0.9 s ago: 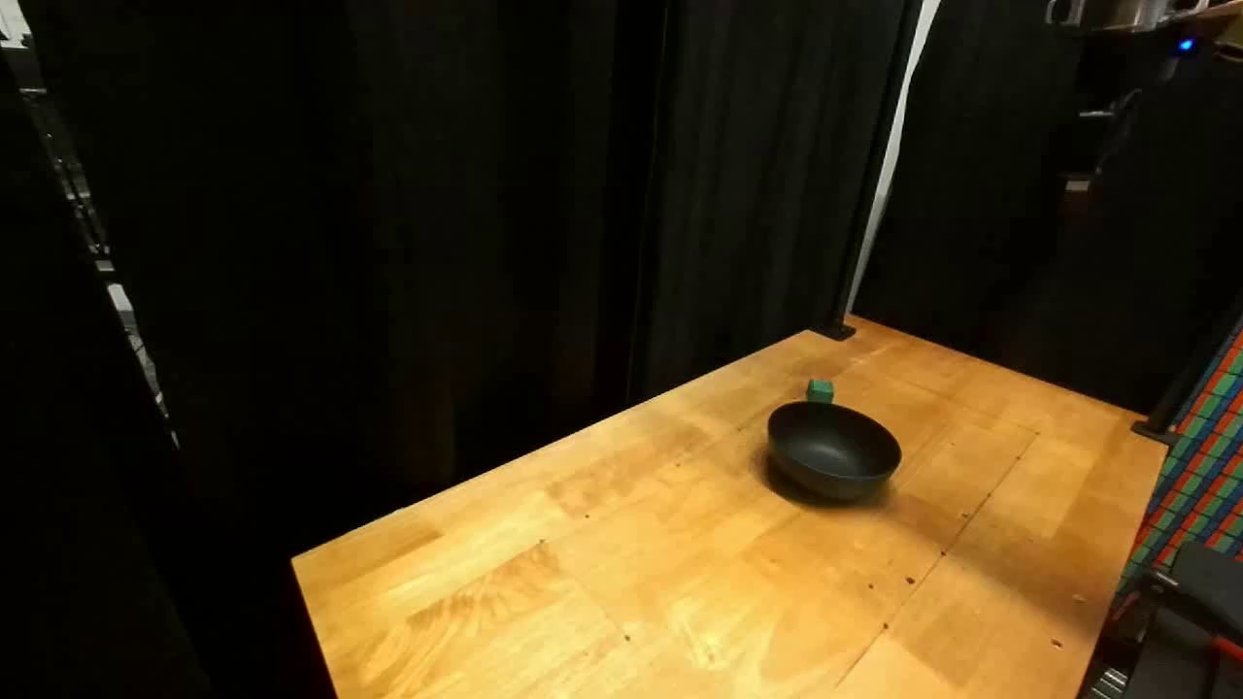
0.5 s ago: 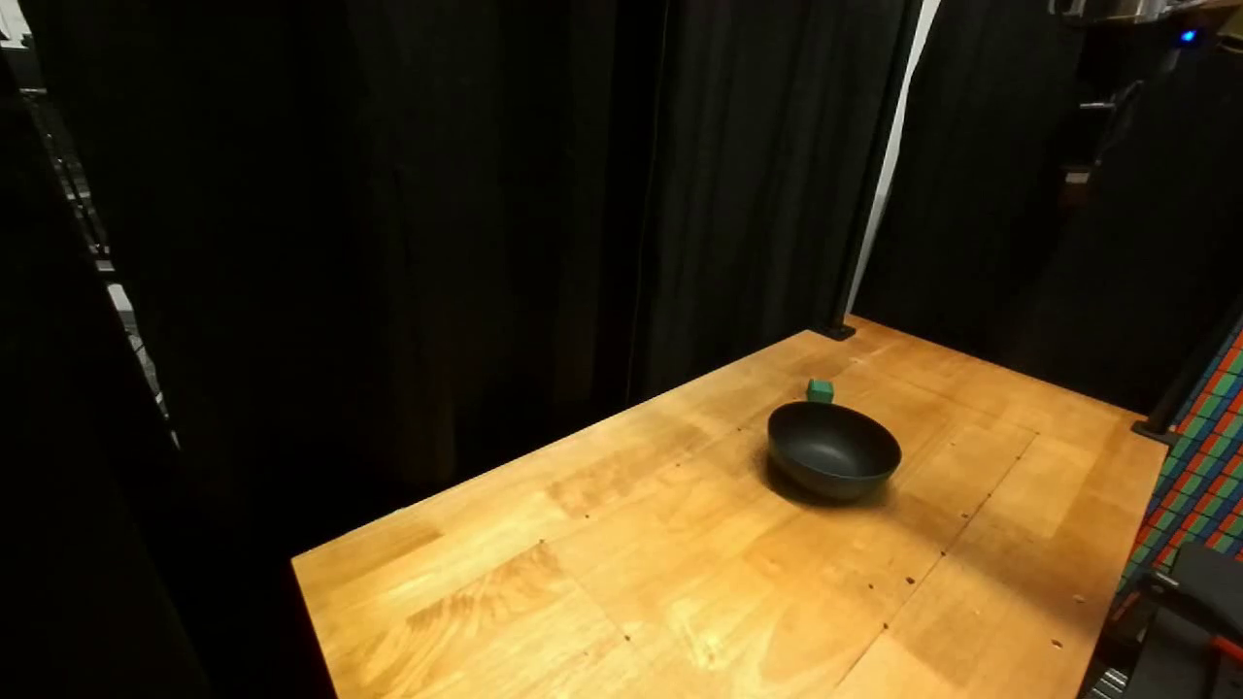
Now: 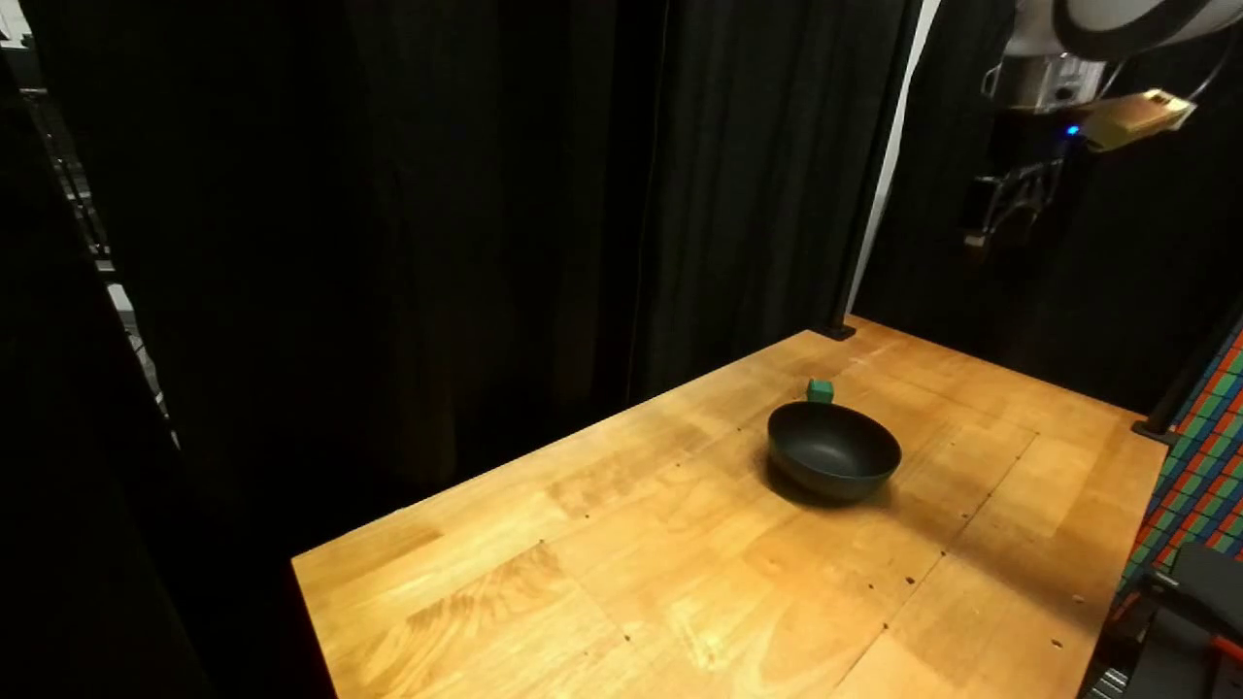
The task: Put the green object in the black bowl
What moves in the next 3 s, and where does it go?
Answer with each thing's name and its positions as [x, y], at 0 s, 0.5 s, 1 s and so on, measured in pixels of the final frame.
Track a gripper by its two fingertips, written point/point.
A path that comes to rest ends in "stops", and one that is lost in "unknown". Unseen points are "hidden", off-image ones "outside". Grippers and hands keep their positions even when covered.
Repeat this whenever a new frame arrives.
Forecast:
green cube: [820, 392] [820, 392] [820, 392] [820, 392] [820, 392] [834, 372] [851, 353]
gripper: [1014, 244]/[975, 264] [902, 330]/[856, 343] [861, 365]/[811, 371] [855, 389]/[805, 391] [839, 399]/[808, 400] [848, 376]/[825, 376] [863, 363]/[839, 362]

